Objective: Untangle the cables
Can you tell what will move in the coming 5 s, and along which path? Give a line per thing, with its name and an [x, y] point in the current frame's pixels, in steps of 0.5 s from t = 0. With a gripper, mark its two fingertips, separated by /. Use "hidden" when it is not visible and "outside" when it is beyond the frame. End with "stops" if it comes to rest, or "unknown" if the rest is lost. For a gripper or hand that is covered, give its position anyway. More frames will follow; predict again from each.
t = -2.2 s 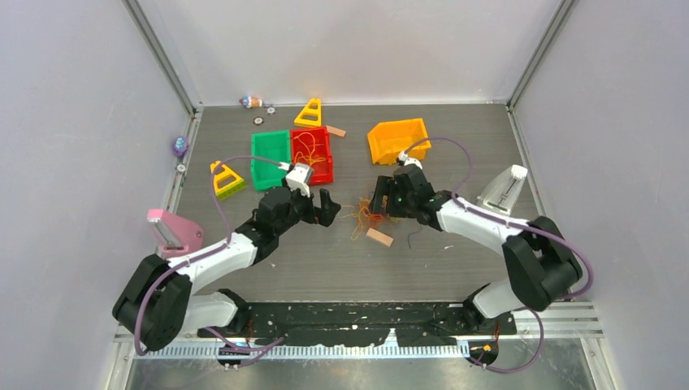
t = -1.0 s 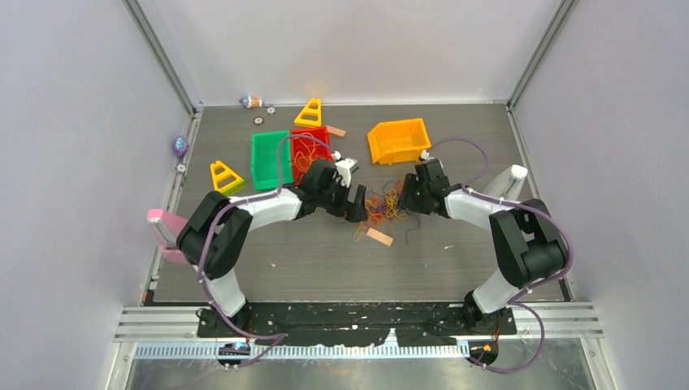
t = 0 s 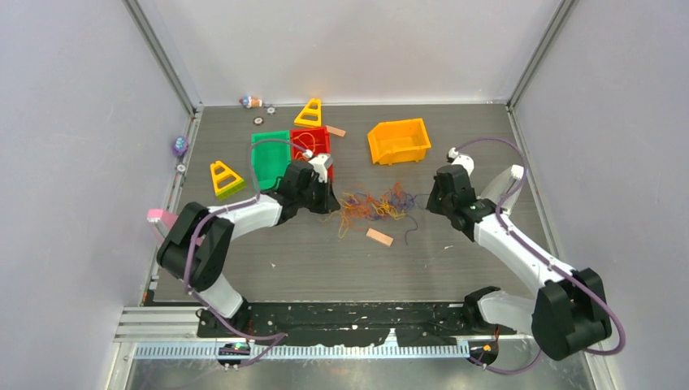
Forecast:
purple cable: [401, 208] [416, 206] [409, 212] [403, 215] [401, 211] [409, 176] [414, 149] [406, 160] [398, 153] [427, 131] [510, 111]
purple cable: [383, 204] [382, 203] [378, 206] [375, 207] [374, 205] [366, 194] [355, 187] [360, 193] [363, 193] [358, 189] [338, 182]
purple cable: [375, 206] [368, 204] [364, 205] [360, 205] [360, 205] [354, 197] [348, 193] [353, 196] [356, 197] [354, 197] [346, 195]
orange cable: [370, 205] [364, 203] [358, 205] [354, 206] [354, 206] [348, 203] [341, 203] [346, 203] [349, 205] [343, 205] [339, 204]
yellow cable: [367, 210] [366, 210] [353, 213] [345, 214] [346, 213] [342, 210] [324, 214] stops
robot's left gripper: [339, 206]/[340, 206] [320, 198]/[321, 198] [304, 196]/[305, 196] [308, 197]/[309, 197] [309, 197]/[310, 197] [309, 194]/[310, 194] [302, 195]/[303, 195] [291, 193]/[313, 193] [344, 174]/[366, 189] [377, 188]/[378, 188] [319, 188]/[319, 188]
robot's right gripper: [431, 200]/[432, 200] [457, 196]/[458, 197] [452, 208]/[453, 208] [408, 212]/[431, 217] [415, 203]/[415, 203] [447, 137]/[448, 137] [500, 88]/[501, 89] [455, 104]/[456, 105] [434, 93]/[435, 93] [438, 70]/[439, 70] [541, 78]/[542, 79]

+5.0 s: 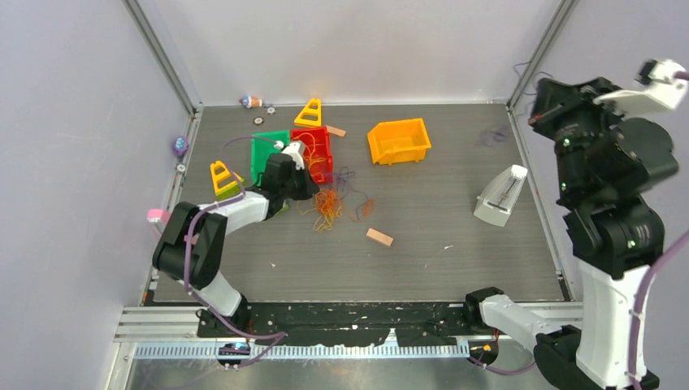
purple cable: [510, 112] [484, 95] [414, 96] [405, 121] [406, 101] [398, 119] [391, 136] [389, 143] stops
purple cable: [338, 182] [333, 192] stops
robot's right gripper: [539, 78]/[540, 79] [479, 85]/[480, 85] [424, 76]/[424, 76] [414, 90]/[414, 90] [412, 73]/[413, 73] [401, 105]/[420, 112] [402, 138]/[422, 143] [368, 189]/[388, 185] [351, 212]/[369, 203] [346, 195]/[366, 186] [337, 196]/[352, 189]

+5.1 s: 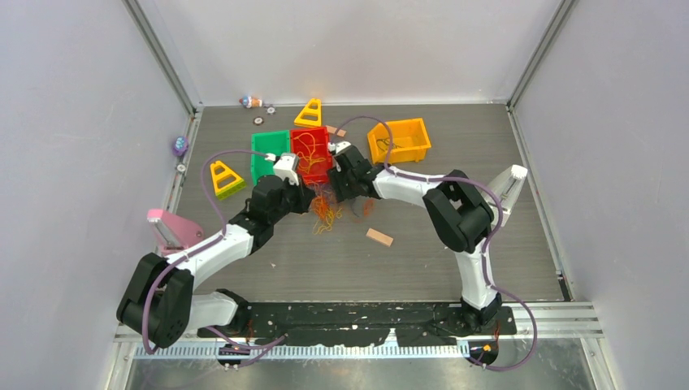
purple cable: [329, 195] [337, 190] [346, 169] [362, 150] [397, 118] [439, 81] [451, 80] [428, 129] [406, 178] [402, 187] [400, 188]
purple cable: [340, 199] [341, 195] [344, 180] [352, 170] [369, 150] [391, 125] [396, 129] [378, 167] [361, 205] [363, 211] [363, 212]
orange cable: [335, 206] [340, 205] [345, 204] [343, 208] [341, 210] [340, 211] [335, 211] [326, 211] [317, 211] stops
yellow cable: [324, 215] [325, 215] [326, 218] [325, 219] [324, 218] [323, 218] [319, 217] [310, 217] [300, 217] stops
robot's left gripper: [313, 192]/[314, 192] [306, 190]/[320, 192] [312, 194]/[336, 200] [328, 198]/[336, 199] [328, 204]/[328, 204] [327, 204]/[328, 204] [318, 205]/[318, 205] [298, 201]/[299, 201] [296, 196]/[297, 196] stops
robot's right gripper: [337, 196]/[351, 190] [352, 190]/[353, 190] [353, 165]/[354, 164] [366, 142]/[367, 141] [443, 86]/[444, 86] [481, 39]/[483, 39] [508, 4]/[509, 4] [474, 43]/[475, 44] [425, 143]/[453, 149] [412, 168]/[441, 173] [400, 179]/[427, 185]

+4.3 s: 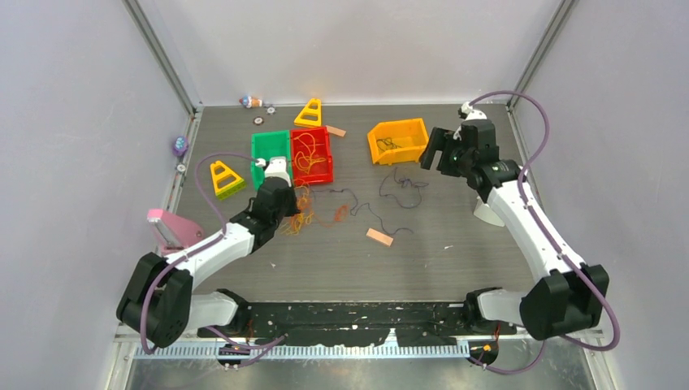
purple cable: [403, 186] [401, 187] [398, 188] [399, 187] [399, 186] [401, 172] [402, 155] [404, 140] stops
purple cable: [363, 211] [363, 212] [363, 212] [363, 212] [363, 212] [363, 212] [363, 212] [363, 212] [363, 212] [363, 212] [355, 198]
robot's right gripper: [421, 159]/[449, 165] [403, 182]/[431, 186] [392, 181]/[417, 191] [395, 178]/[417, 183] [410, 183]/[410, 183] [408, 117]/[409, 117] [408, 94]/[409, 94] [391, 126]/[417, 125] [372, 166]/[399, 163] [347, 208]/[375, 207] [358, 209]/[359, 209]

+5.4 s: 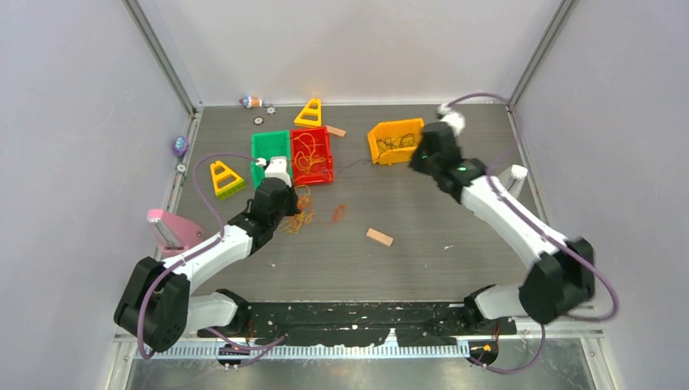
purple cable: [377, 162] [434, 155] [456, 140] [434, 115] [419, 114] [408, 128] [400, 140] [404, 143] stops
robot's right gripper: [412, 158]/[413, 158] [480, 152]/[481, 153] [463, 123]/[464, 124] [439, 97]/[440, 97] [422, 104]/[423, 104] [392, 116]/[393, 116] [402, 131]/[403, 131] [396, 149]/[417, 151] [392, 138]/[421, 139] [345, 205]/[367, 195] [339, 209]/[360, 201]

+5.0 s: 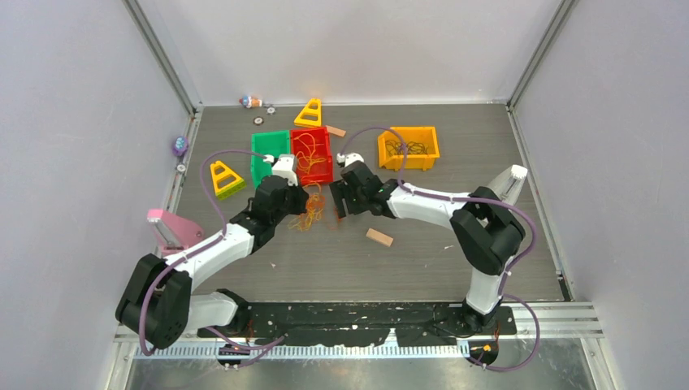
orange cable: [322, 208] [328, 208] [356, 210] [367, 213] [370, 216] [369, 205] [371, 186] [366, 183] [365, 189] [376, 199] [358, 200]
yellow cable: [307, 212] [312, 213] [338, 216] [352, 216] [350, 218] [351, 205] [352, 181] [348, 177] [347, 178] [345, 187] [334, 181]
robot's left gripper: [306, 194]/[307, 194] [307, 194]/[307, 194] [338, 195]/[338, 196] [329, 188]/[352, 200] [304, 193]/[327, 196] [305, 191]/[328, 194] [314, 192]/[334, 197] [328, 187]/[343, 199] [337, 191]/[337, 191] [309, 193]/[310, 193] [311, 194]/[312, 194]
robot's right gripper: [338, 210]/[360, 202] [335, 219]/[356, 210] [380, 199]/[404, 196] [376, 210]/[404, 203] [353, 207]/[379, 197] [363, 204]/[364, 204] [366, 173]/[367, 173] [360, 175]/[361, 175] [359, 178]/[360, 178] [408, 196]/[409, 197] [371, 195]/[398, 190]

